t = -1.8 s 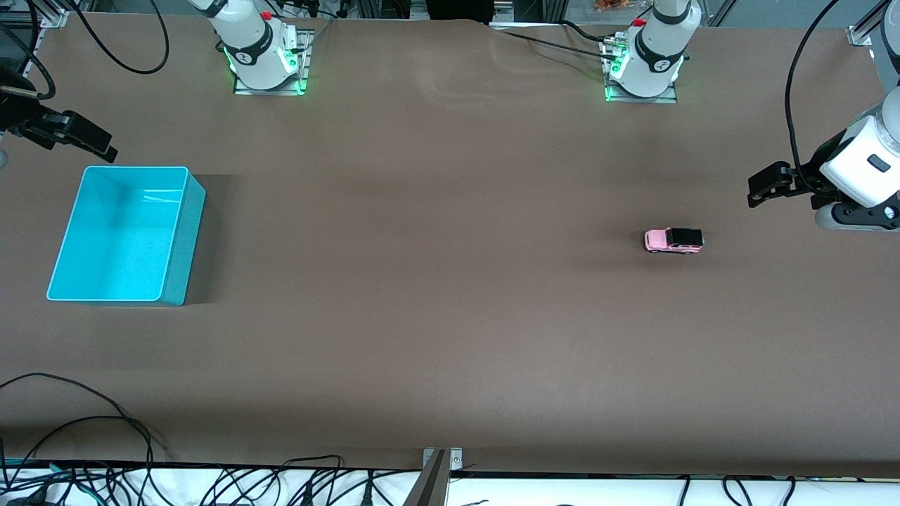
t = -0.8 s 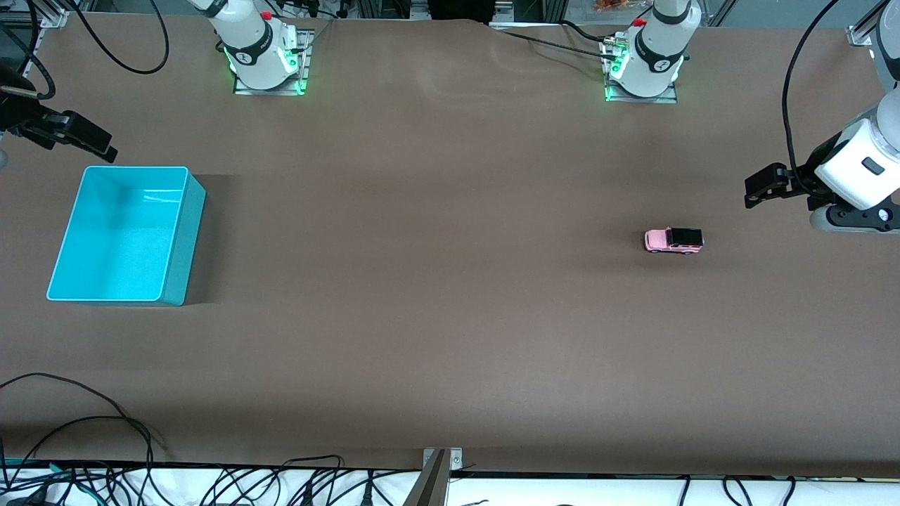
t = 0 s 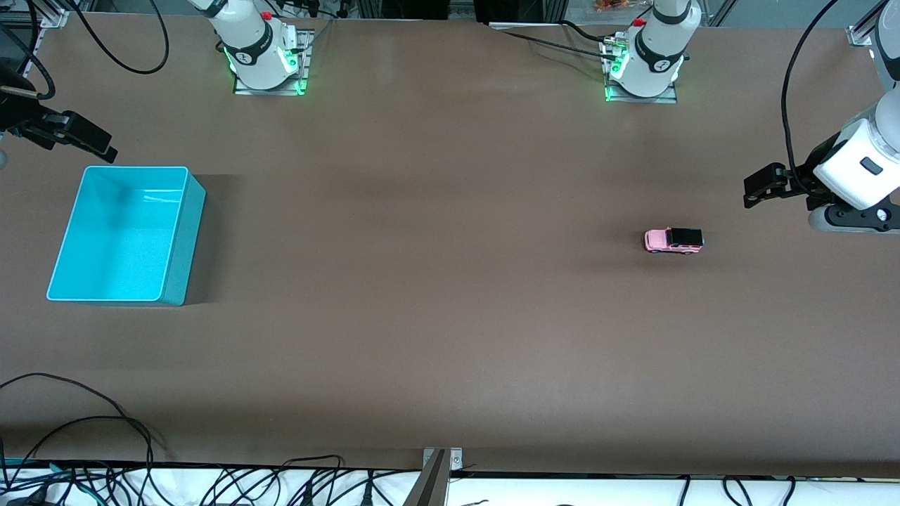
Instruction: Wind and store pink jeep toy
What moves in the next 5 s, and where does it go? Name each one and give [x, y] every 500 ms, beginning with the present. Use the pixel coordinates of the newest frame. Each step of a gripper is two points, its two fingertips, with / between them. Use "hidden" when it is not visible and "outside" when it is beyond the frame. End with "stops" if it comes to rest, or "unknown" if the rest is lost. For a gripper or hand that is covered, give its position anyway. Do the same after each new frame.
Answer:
robot's left gripper: [749, 201]/[806, 204] [749, 201]/[806, 204] [748, 201]/[806, 204] [748, 201]/[805, 204] [748, 201]/[805, 204] [746, 201]/[803, 204] [742, 204]/[798, 207] [740, 206]/[796, 209] [740, 206]/[796, 209] [739, 209]/[794, 210] [732, 218]/[783, 204]

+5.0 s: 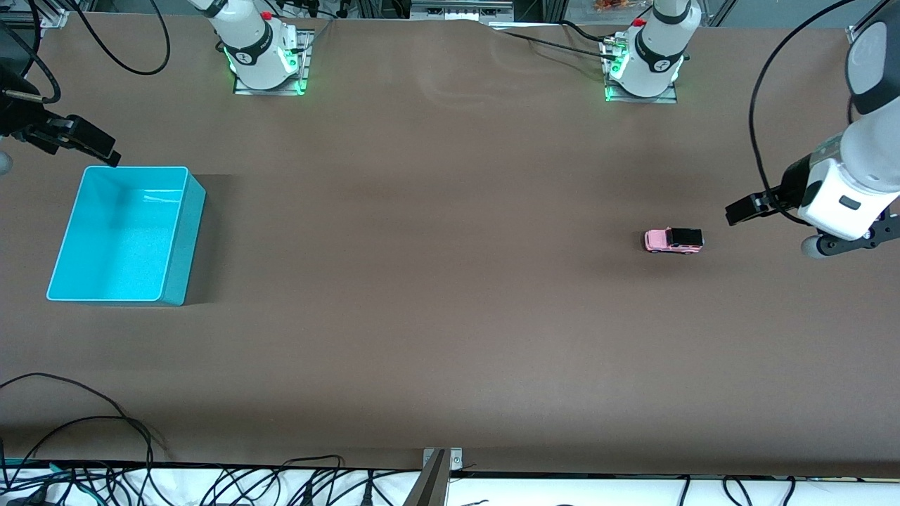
pink toy jeep: [674, 240] [674, 240] [674, 240] [674, 240] [674, 240] [674, 240] [672, 243] [645, 244] [589, 233] [557, 230] [560, 240]
robot's left gripper: [731, 218]/[782, 204] [719, 238]/[752, 202] [694, 260]/[710, 218] [692, 269]/[694, 230] [688, 262]/[685, 225] [682, 257]/[680, 221] [681, 249]/[679, 231] [657, 256]/[654, 237] [592, 238]/[592, 220] [556, 237]/[554, 219] [562, 246]/[560, 228]
robot's right gripper: [60, 153]/[115, 164] [60, 153]/[116, 164] [61, 153]/[116, 164] [61, 154]/[117, 164] [62, 154]/[117, 164] [66, 154]/[121, 165] [77, 155]/[133, 164] stops

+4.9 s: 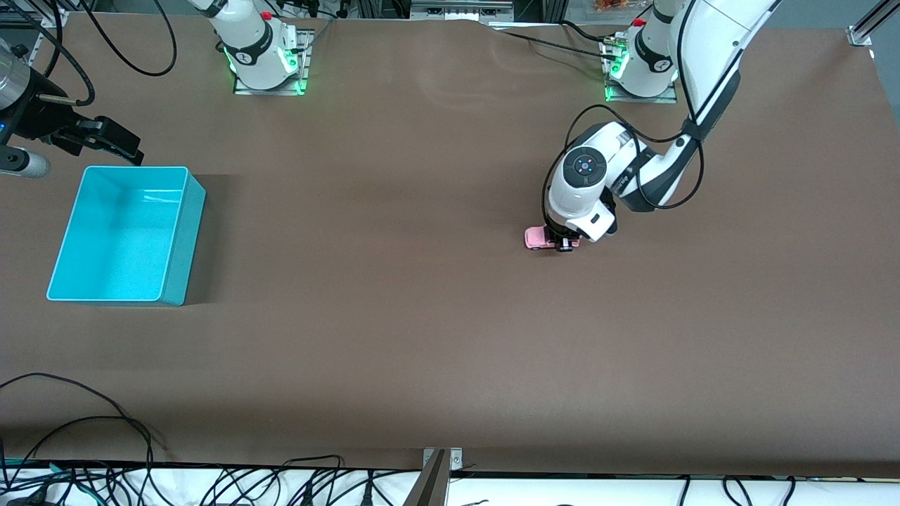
pink toy jeep: [553, 238] [593, 253] [645, 261] [670, 263] [667, 262] [610, 259] [513, 254] [381, 245] [252, 234] [223, 232] [221, 232]
robot's left gripper: [558, 244]/[556, 226] [600, 259]/[597, 241] [651, 269]/[649, 251] [680, 272]/[678, 253] [686, 278]/[684, 251] [708, 280]/[711, 239] [737, 275]/[759, 233] [751, 263]/[796, 237] [758, 255]/[815, 248] [768, 241]/[825, 241] [762, 202]/[819, 203]
robot's right gripper: [83, 154]/[138, 162] [83, 154]/[139, 162] [83, 154]/[139, 162] [84, 152]/[139, 161] [84, 152]/[139, 160] [84, 152]/[139, 160] [84, 152]/[139, 160] [84, 152]/[139, 160] [82, 151]/[138, 159] [81, 149]/[136, 158] [91, 136]/[142, 157]

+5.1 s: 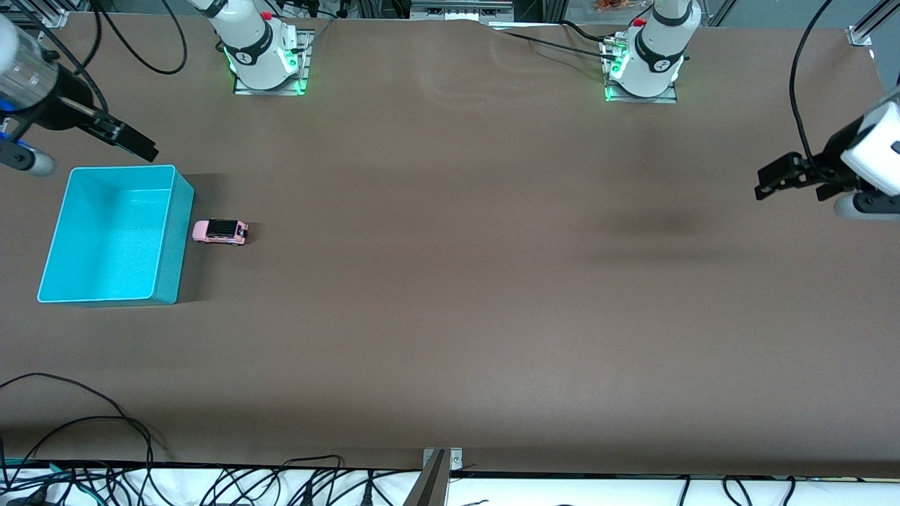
pink toy jeep: [221, 232] [221, 232] [221, 232] [221, 232] [221, 232] [221, 232] [205, 230] [177, 226] [133, 216] [126, 219] [132, 225]
robot's right gripper: [104, 134]/[152, 158] [136, 151]/[170, 186] [192, 186]/[203, 225] [215, 205]/[212, 241] [226, 215]/[222, 249] [227, 222]/[224, 244] [227, 223]/[224, 242] [184, 218]/[183, 239] [135, 210]/[136, 231] [121, 212]/[122, 233] [139, 220]/[140, 238]

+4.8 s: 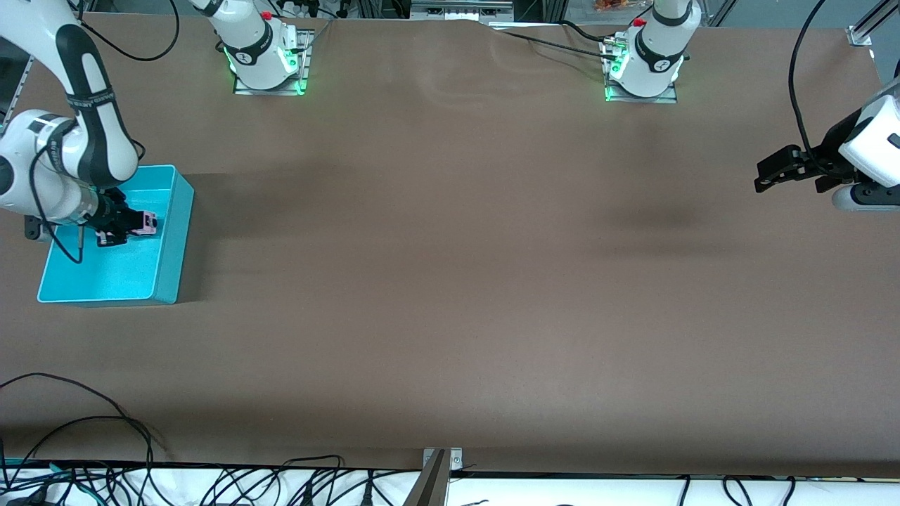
robot's right gripper: [134, 217]/[135, 236] [143, 221]/[143, 240] [136, 216]/[136, 251] [107, 204]/[114, 244] [99, 202]/[114, 243] [100, 202]/[122, 244] [86, 212]/[123, 244] [61, 196]/[110, 214] [53, 168]/[107, 179] [52, 157]/[108, 163] [46, 159]/[102, 164]

